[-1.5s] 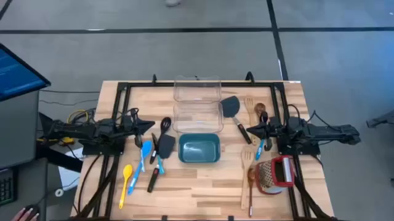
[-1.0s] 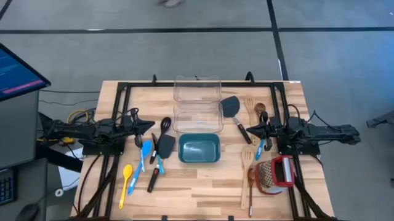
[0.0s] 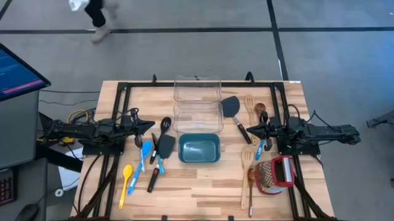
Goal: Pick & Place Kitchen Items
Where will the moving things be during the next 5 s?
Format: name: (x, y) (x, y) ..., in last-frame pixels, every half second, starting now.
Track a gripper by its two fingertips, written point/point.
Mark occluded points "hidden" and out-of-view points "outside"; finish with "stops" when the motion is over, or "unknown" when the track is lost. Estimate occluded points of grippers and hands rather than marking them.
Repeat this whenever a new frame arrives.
robot's left gripper: (155, 123)/(155, 123) (155, 123)/(155, 123) (155, 123)/(155, 123) (155, 123)/(155, 123) (155, 122)/(155, 122) (154, 122)/(154, 122) (154, 122)/(154, 122) (153, 119)/(153, 119) (150, 117)/(150, 117) (151, 115)/(151, 115) (155, 110)/(155, 110)
robot's right gripper: (247, 130)/(247, 130) (247, 130)/(247, 130) (247, 130)/(247, 130) (247, 130)/(247, 130) (247, 128)/(247, 128) (247, 128)/(247, 128) (247, 128)/(247, 128) (247, 127)/(247, 127) (251, 123)/(251, 123) (255, 119)/(255, 119) (253, 114)/(253, 114)

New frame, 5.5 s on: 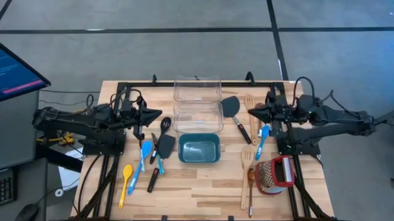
robot's left gripper: (162, 112)/(162, 112) (162, 112)/(162, 112) (162, 110)/(162, 110) (170, 111)/(170, 111) (174, 107)/(174, 107) stops
robot's right gripper: (248, 111)/(248, 111) (243, 112)/(243, 112) (238, 113)/(238, 113) (236, 106)/(236, 106) (242, 110)/(242, 110) (238, 113)/(238, 113) (239, 121)/(240, 120) (236, 119)/(239, 115) (241, 120)/(243, 118) (246, 123)/(247, 121) (241, 130)/(246, 126)

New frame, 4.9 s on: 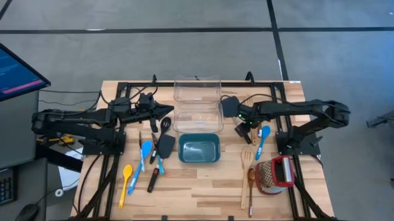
dark spatula with black and red handle: (235, 116) (235, 116) (235, 116) (236, 115) (240, 105) (243, 83) (239, 68) (220, 71) (218, 74) (217, 76) (211, 81)
robot's left gripper: (174, 108)/(174, 108) (174, 108)/(174, 108) (174, 108)/(174, 108) (174, 108)/(174, 108) (174, 108)/(174, 108) (174, 108)/(174, 108) (175, 100)/(175, 100) (184, 92)/(184, 92) (195, 87)/(197, 91) (194, 76)/(200, 84) (204, 77)/(210, 86)
robot's right gripper: (243, 129)/(248, 125) (237, 134)/(243, 129) (238, 132)/(241, 129) (241, 130)/(244, 128) (242, 121)/(245, 120) (243, 101)/(246, 99) (240, 84)/(244, 82) (221, 83)/(225, 80) (220, 86)/(223, 83) (221, 88)/(224, 85) (217, 92)/(220, 88)

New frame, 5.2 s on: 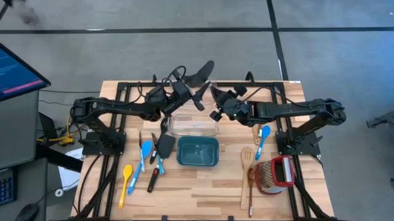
dark spatula with black and red handle: (209, 84) (209, 84) (205, 81) (198, 75) (190, 70) (185, 74) (187, 78) (188, 82) (188, 84) (188, 86) (185, 89)
robot's left gripper: (203, 74)/(210, 82) (205, 75)/(206, 77) (205, 76)/(205, 76) (197, 62)/(197, 62) (184, 61)/(184, 61) (173, 63)/(173, 63) (179, 70)/(179, 70) (185, 72)/(185, 72) (189, 76)/(190, 76) (181, 74)/(187, 76) (169, 65)/(177, 68)
robot's right gripper: (215, 95)/(218, 91) (214, 95)/(217, 91) (214, 96)/(218, 91) (216, 99)/(226, 85) (226, 100)/(234, 89) (227, 101)/(237, 90) (229, 102)/(238, 92) stops

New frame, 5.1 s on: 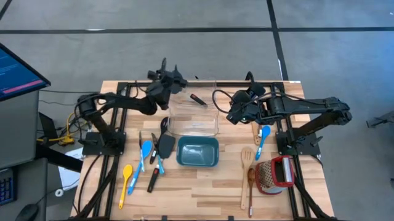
robot's left gripper: (166, 63)/(175, 65) (160, 62)/(167, 64) (159, 70)/(164, 72) (160, 73)/(166, 76) (160, 73)/(166, 76) (160, 73)/(166, 76) (155, 77)/(160, 79) (157, 78)/(158, 79) (166, 90)/(167, 90) (160, 93)/(160, 93) (161, 93)/(161, 94)
robot's right gripper: (230, 102)/(240, 91) (228, 110)/(236, 98) (224, 117)/(230, 105) (221, 116)/(227, 104) (215, 113)/(222, 102) (217, 108)/(223, 98) (226, 101)/(227, 101) (249, 88)/(249, 88) (251, 92)/(251, 92) (250, 95)/(250, 95) (250, 108)/(250, 108)

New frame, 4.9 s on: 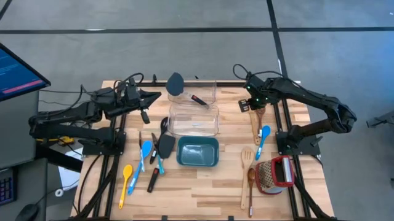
light wooden slotted spatula: (252, 117) (252, 117) (252, 117) (252, 117) (252, 117) (252, 117) (253, 117) (252, 114) (246, 95) (227, 97) (208, 99)
robot's right gripper: (250, 107)/(250, 107) (251, 108)/(251, 108) (248, 113)/(254, 112) (249, 115)/(254, 114) (248, 116)/(253, 115) (248, 121)/(253, 120) (249, 119)/(251, 118) (248, 115)/(250, 115) (244, 100)/(246, 99) (229, 81)/(230, 79) (204, 91)/(205, 89)

